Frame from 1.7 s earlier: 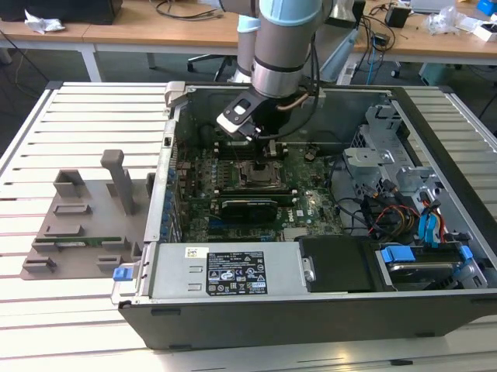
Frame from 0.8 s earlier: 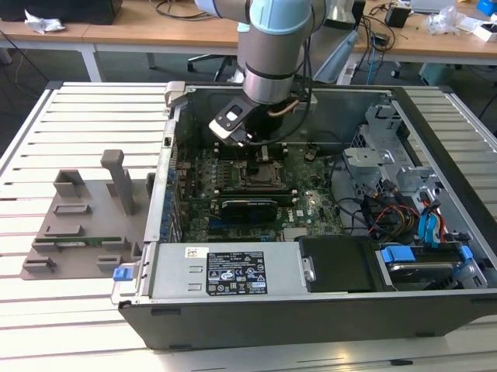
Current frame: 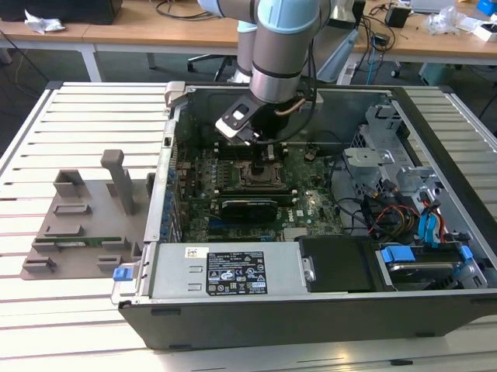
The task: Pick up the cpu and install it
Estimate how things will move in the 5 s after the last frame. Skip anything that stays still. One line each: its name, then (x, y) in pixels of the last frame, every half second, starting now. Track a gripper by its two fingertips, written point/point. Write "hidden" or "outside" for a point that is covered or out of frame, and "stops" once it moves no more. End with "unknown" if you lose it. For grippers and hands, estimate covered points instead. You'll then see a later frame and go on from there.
gripper: (257, 172)/(257, 171) (258, 168)/(258, 167) (258, 164)/(258, 164) (258, 162)/(258, 162) (259, 160)/(259, 160) (259, 157)/(259, 157) (259, 155)/(259, 155) (260, 149)/(260, 149) (260, 145)/(260, 145) (261, 142)/(261, 142) (261, 137)/(261, 137)

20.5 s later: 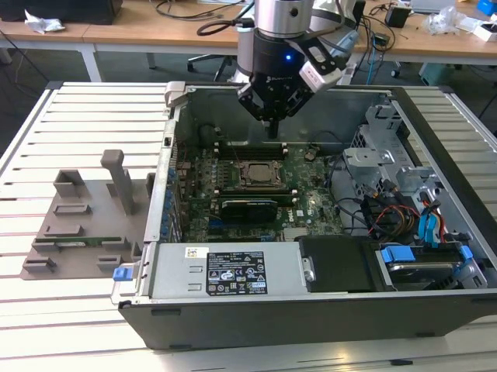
gripper: (272, 137)/(271, 137) (272, 137)/(271, 137) (272, 137)/(271, 137) (271, 137)/(271, 137) (271, 136)/(270, 136) (270, 136)/(270, 136) (270, 136)/(270, 136) (266, 136)/(265, 136) (262, 136)/(262, 136) (259, 136)/(259, 136) (256, 136)/(256, 136)

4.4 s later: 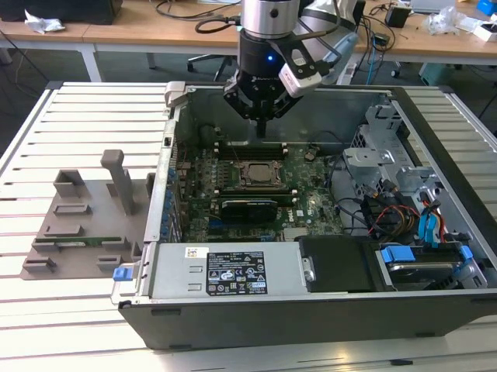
gripper: (260, 136)/(260, 136) (256, 136)/(256, 136) (254, 137)/(253, 137) (252, 137)/(251, 137) (250, 137)/(250, 137) (247, 137)/(246, 137) (245, 137)/(244, 137) (243, 137)/(243, 137) (241, 138)/(241, 138) (239, 138)/(239, 138) (236, 138)/(236, 138)

